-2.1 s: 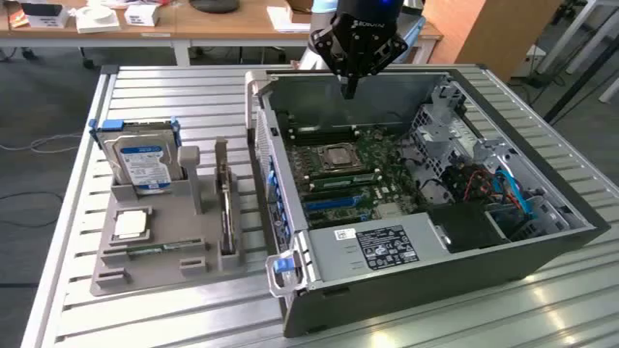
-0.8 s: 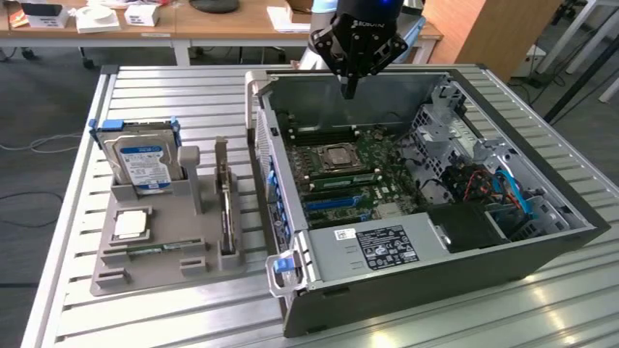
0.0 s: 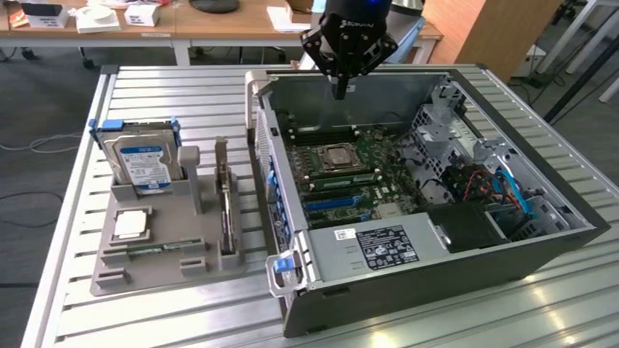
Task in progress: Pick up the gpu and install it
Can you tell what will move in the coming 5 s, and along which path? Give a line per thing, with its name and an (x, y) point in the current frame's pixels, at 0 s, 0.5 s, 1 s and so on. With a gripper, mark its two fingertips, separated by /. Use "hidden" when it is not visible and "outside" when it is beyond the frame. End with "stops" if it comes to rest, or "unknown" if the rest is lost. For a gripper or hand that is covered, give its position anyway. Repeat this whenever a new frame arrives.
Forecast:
black two-finger gripper: (337, 98)/(342, 99) (322, 99)/(328, 99) (308, 100)/(313, 100) (293, 101)/(299, 101) (277, 101)/(283, 101) (261, 102)/(267, 102) (246, 103)/(251, 103) (236, 104)/(243, 104) (227, 105)/(234, 105) (222, 106)/(228, 106) (222, 112)/(229, 112)

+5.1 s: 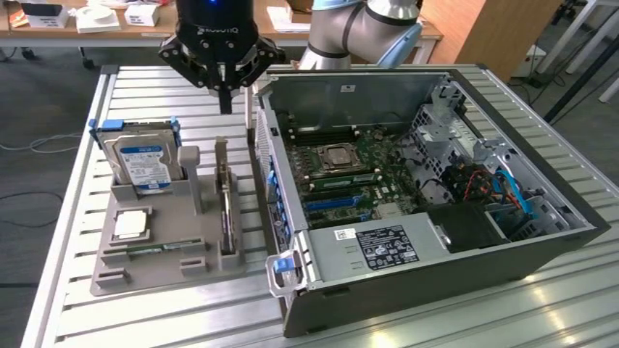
black two-finger gripper: (222, 113)/(229, 113) (223, 120)/(230, 120) (224, 126)/(230, 126) (224, 128)/(231, 128) (224, 129)/(231, 129) (224, 129)/(231, 129) (224, 129)/(231, 129) (223, 129)/(232, 129) (216, 130)/(238, 129) (215, 130)/(240, 130) (215, 134)/(240, 133)

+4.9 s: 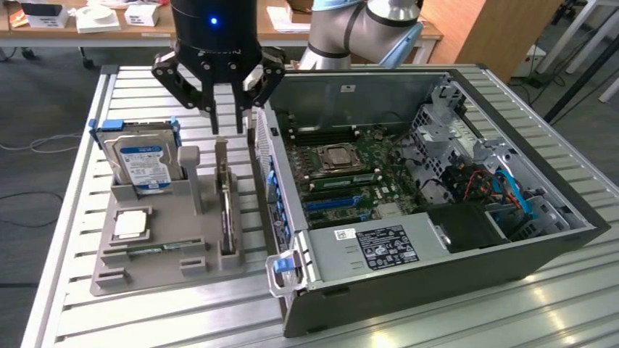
black two-finger gripper: (215, 132)/(240, 132) (215, 136)/(239, 135) (214, 138)/(238, 137) (212, 140)/(236, 139) (209, 141)/(233, 140) (207, 143)/(231, 142) (206, 146)/(230, 144) (205, 149)/(229, 148) (204, 153)/(227, 152) stops

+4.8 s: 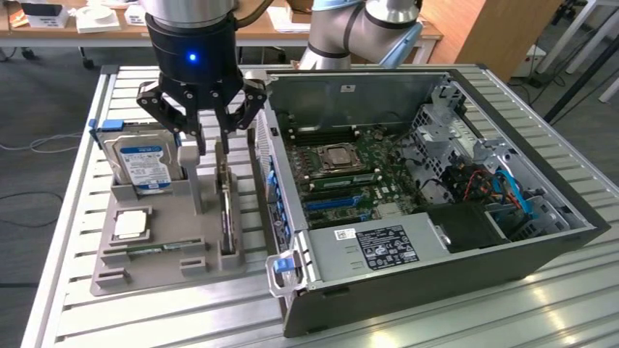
black two-finger gripper: (202, 154)/(226, 153) (202, 155)/(226, 154) (203, 157)/(226, 156) (203, 159)/(226, 157) (203, 159)/(226, 158) (203, 160)/(226, 159) (204, 162)/(226, 161) (204, 164)/(226, 163) (204, 167)/(226, 165) (204, 171)/(226, 170) (204, 173)/(226, 171)

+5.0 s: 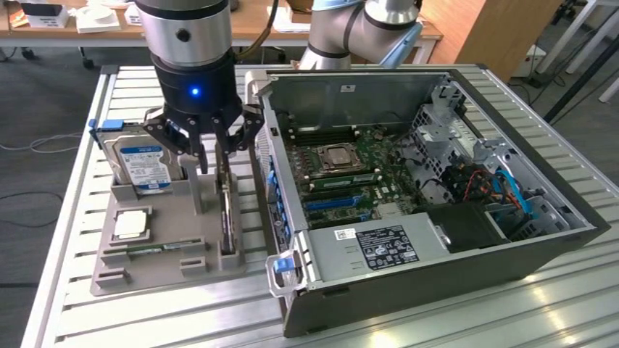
black two-finger gripper: (204, 173)/(226, 171) (204, 174)/(227, 173) (205, 177)/(227, 175) (206, 179)/(227, 177) (206, 181)/(227, 179) (206, 183)/(227, 181) (206, 184)/(227, 183) (207, 186)/(228, 185) (208, 188)/(229, 186) stops

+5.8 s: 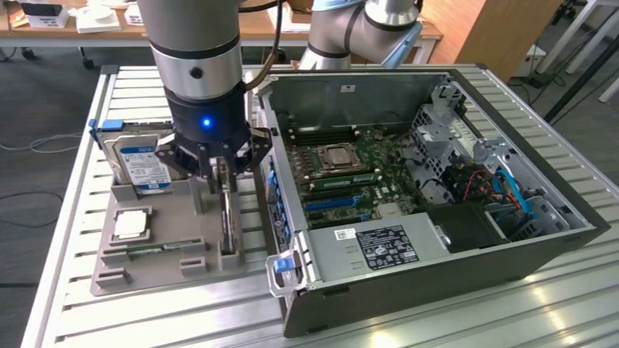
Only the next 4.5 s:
black two-finger gripper: (213, 192)/(234, 190) (213, 195)/(234, 193) (213, 197)/(235, 196) (214, 198)/(235, 197) (214, 199)/(235, 198) (214, 201)/(235, 200) (215, 204)/(235, 202) stops

